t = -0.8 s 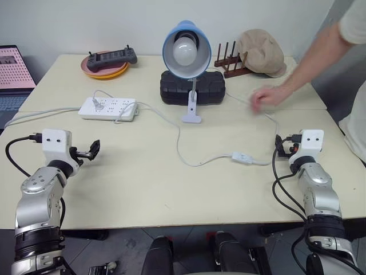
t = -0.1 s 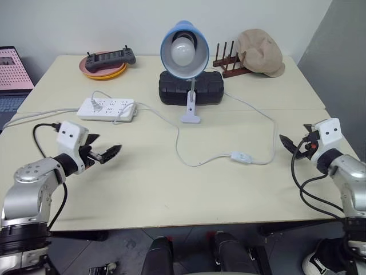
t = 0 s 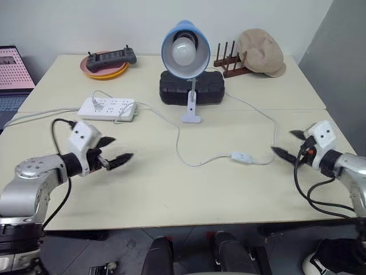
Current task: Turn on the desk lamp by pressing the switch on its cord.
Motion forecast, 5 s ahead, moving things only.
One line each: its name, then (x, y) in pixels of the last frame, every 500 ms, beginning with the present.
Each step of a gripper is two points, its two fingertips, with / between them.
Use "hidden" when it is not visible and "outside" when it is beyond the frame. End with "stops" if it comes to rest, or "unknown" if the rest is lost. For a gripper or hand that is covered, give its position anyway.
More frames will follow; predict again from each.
white inline cord switch: (241, 158) (241, 158) (241, 158) (231, 147) (210, 142) (204, 143) (203, 143) (202, 144) (202, 144) (201, 144) (208, 144)
left gripper: (116, 139)/(134, 154) (152, 144)/(162, 166) (169, 147)/(176, 173) (178, 145)/(188, 162) (195, 146)/(202, 150) (200, 147)/(206, 147) (202, 147)/(206, 146) (202, 148)/(206, 146) (202, 148)/(206, 146) (201, 147)/(204, 146) (198, 144)/(201, 139)
right gripper: (271, 147)/(289, 131) (248, 162)/(258, 143) (241, 165)/(245, 152) (230, 153)/(235, 143) (210, 150)/(214, 139) (204, 150)/(208, 138) (203, 151)/(206, 139) (203, 152)/(206, 140) (203, 152)/(206, 140) (202, 152)/(205, 140) (208, 151)/(213, 140)

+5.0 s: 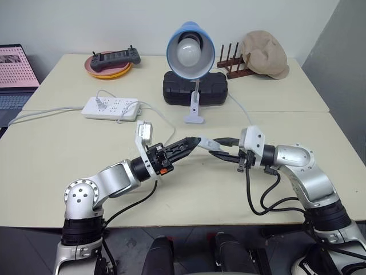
white inline cord switch: (208, 144) (207, 145) (205, 147) (204, 148) (204, 148) (202, 148) (202, 147) (202, 145) (205, 142) (212, 144) (214, 148)
left gripper: (198, 144)/(201, 139) (205, 147)/(210, 146) (203, 147)/(207, 144) (201, 148)/(204, 144) (199, 148)/(202, 146) (200, 148)/(203, 146) (200, 148)/(203, 147) (198, 148)/(202, 147) (178, 150)/(189, 158) (155, 146)/(170, 166) (144, 134)/(157, 156)
right gripper: (208, 151)/(213, 140) (206, 152)/(211, 141) (205, 154)/(209, 143) (204, 155)/(208, 143) (204, 155)/(208, 143) (203, 155)/(207, 143) (203, 155)/(207, 143) (202, 153)/(206, 142) (206, 150)/(210, 139) (216, 152)/(221, 137) (232, 155)/(237, 131)

